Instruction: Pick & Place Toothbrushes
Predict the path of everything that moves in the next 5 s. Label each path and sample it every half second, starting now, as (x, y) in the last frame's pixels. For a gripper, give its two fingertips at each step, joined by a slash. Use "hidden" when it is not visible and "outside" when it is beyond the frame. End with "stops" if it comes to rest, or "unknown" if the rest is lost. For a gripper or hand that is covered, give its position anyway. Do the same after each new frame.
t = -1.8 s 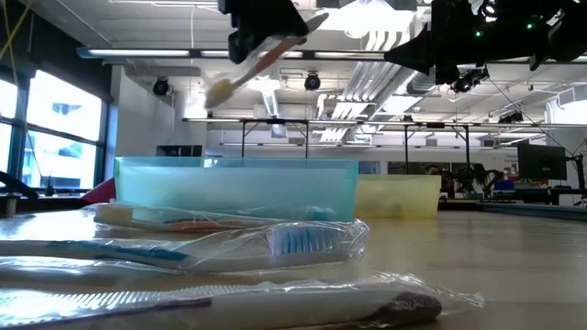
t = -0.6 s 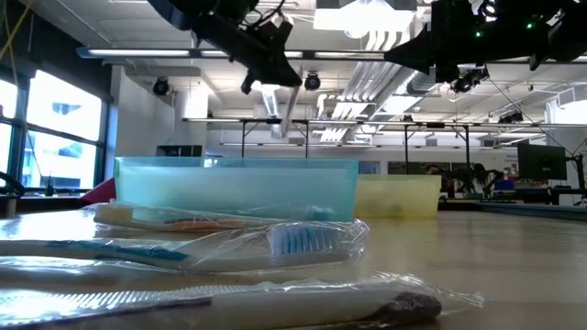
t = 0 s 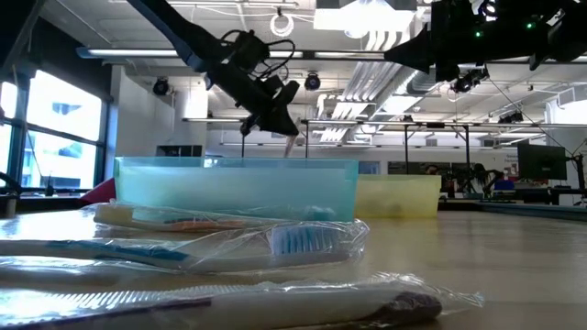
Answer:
robot's left gripper: (294, 133)/(295, 132) (290, 152)/(291, 151) (287, 160)/(292, 158) (284, 161)/(293, 158) (284, 157)/(293, 153) (277, 161)/(277, 161) (283, 150)/(283, 150) (286, 125)/(286, 125) (289, 122)/(289, 122) (291, 120)/(291, 120) (281, 116)/(281, 116)

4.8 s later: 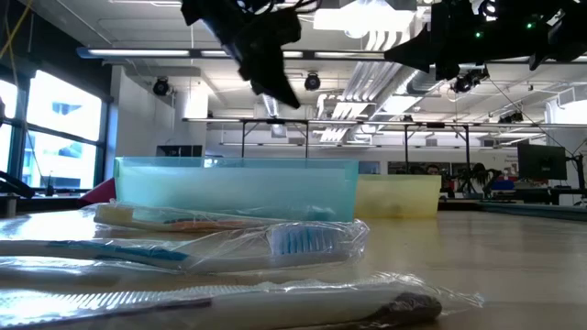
robot's left gripper: (296, 105)/(296, 105) (243, 115)/(243, 115) (183, 75)/(183, 75) (166, 57)/(166, 57) (167, 57)/(167, 57) (171, 59)/(171, 59) (171, 61)/(171, 61) (169, 69)/(169, 69) stops
robot's right gripper: (385, 55)/(385, 55) (385, 51)/(385, 51) (386, 45)/(386, 45) (378, 55)/(378, 55) (374, 51)/(374, 51) (345, 41)/(345, 41) (287, 28)/(287, 28) (253, 34)/(253, 34) (210, 77)/(210, 77) (209, 156)/(209, 156) (215, 159)/(218, 159)

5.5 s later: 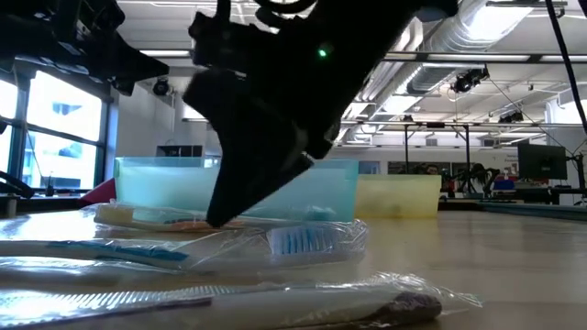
orange and white wrapped toothbrush: (196, 223) (189, 224) (183, 226) (185, 227) (193, 200) (203, 122) (229, 60) (264, 90) (272, 111) (278, 127) (284, 143)
robot's left gripper: (169, 70)/(169, 70) (169, 70)/(169, 70) (169, 71)/(169, 71) (169, 71)/(169, 71) (169, 71)/(169, 71) (169, 71)/(169, 71) (169, 70)/(169, 70) (168, 72)/(168, 72) (167, 77)/(167, 77) stops
robot's right gripper: (214, 207)/(231, 200) (212, 219)/(230, 209) (211, 230)/(226, 223) (208, 239)/(214, 237) (213, 219)/(215, 218) (208, 124)/(210, 125) (237, 60)/(239, 61) (267, 86)/(268, 87) (275, 109)/(276, 109) (286, 138)/(287, 138) (289, 145)/(290, 145)

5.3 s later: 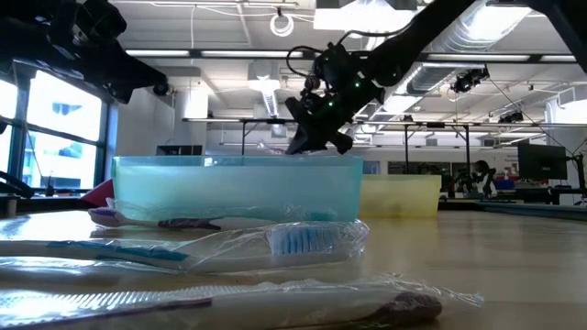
robot's right gripper: (290, 153)/(290, 153) (288, 154)/(296, 159) (285, 130)/(291, 135) (263, 101)/(263, 101) (233, 46)/(233, 46) outside outside outside outside (227, 62)/(227, 64) (229, 136)/(245, 158)

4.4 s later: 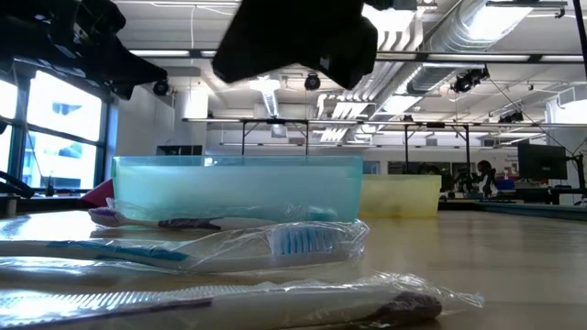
blue and white wrapped toothbrush: (176, 251) (179, 249) (182, 248) (183, 251) (182, 250) (189, 204) (212, 92) (243, 34) (253, 73) (263, 115) (271, 160)
robot's right gripper: (223, 56)/(223, 56) (236, 105)/(249, 129) (214, 165)/(232, 181) (217, 264)/(236, 264) (231, 271)/(238, 270) (237, 246)/(238, 246) (240, 46)/(240, 46) (297, 12)/(297, 12) (279, 54)/(279, 54) (293, 111)/(293, 111) (283, 144)/(283, 144)

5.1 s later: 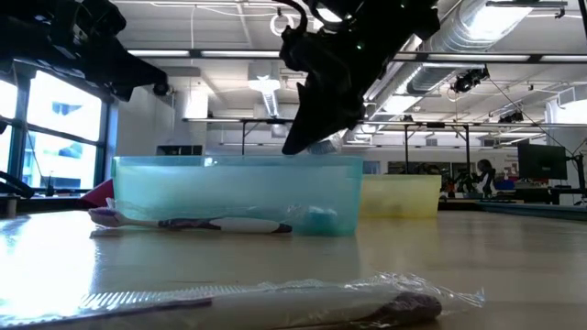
robot's right gripper: (286, 149)/(286, 149) (283, 146)/(285, 147) (280, 86)/(280, 87) (319, 97)/(319, 98) (324, 173)/(324, 173) (316, 165)/(316, 165) (298, 147)/(298, 147) (262, 125)/(262, 125) (243, 109)/(243, 109) (240, 163)/(240, 163) (237, 169)/(241, 170)

